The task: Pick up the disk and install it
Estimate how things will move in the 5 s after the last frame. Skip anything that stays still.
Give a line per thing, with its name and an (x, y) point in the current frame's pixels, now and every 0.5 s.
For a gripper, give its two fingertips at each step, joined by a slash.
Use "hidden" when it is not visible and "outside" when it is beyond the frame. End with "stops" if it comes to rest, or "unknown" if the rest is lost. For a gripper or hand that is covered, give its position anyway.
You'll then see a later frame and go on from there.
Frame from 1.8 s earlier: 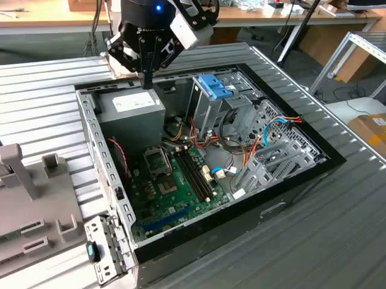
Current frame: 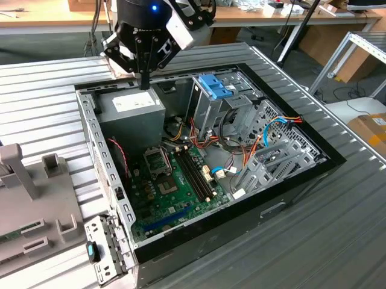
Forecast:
gripper: (139, 90)/(139, 90) (124, 93)/(124, 93) (115, 95)/(115, 95) (108, 96)/(108, 96) (101, 98)/(100, 98) (95, 99)/(95, 99) (89, 100)/(89, 100) (84, 101)/(83, 101) (82, 102)/(82, 102) (76, 103)/(75, 103) (62, 106)/(62, 106)

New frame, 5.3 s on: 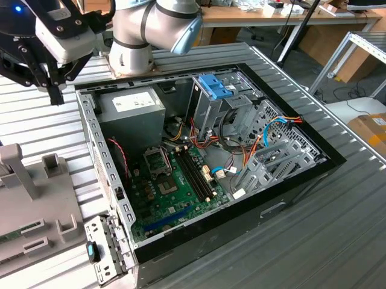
gripper: (53, 108)/(53, 108) (47, 109)/(47, 109) (41, 110)/(41, 110) (30, 112)/(29, 112) (27, 113)/(26, 113) (26, 113)/(26, 113) (26, 113)/(26, 113) (24, 113)/(23, 113) (23, 112)/(23, 113) (22, 112)/(21, 112) (18, 110)/(17, 110)

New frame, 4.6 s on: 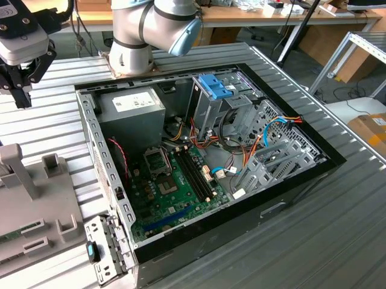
gripper: (21, 111)/(20, 111) (17, 110)/(17, 110) (17, 110)/(16, 110) (16, 110)/(16, 110) (16, 110)/(15, 110) (11, 110)/(10, 110) (9, 110)/(9, 110) (9, 110)/(9, 110) (8, 110)/(8, 110) (2, 112)/(2, 112) outside

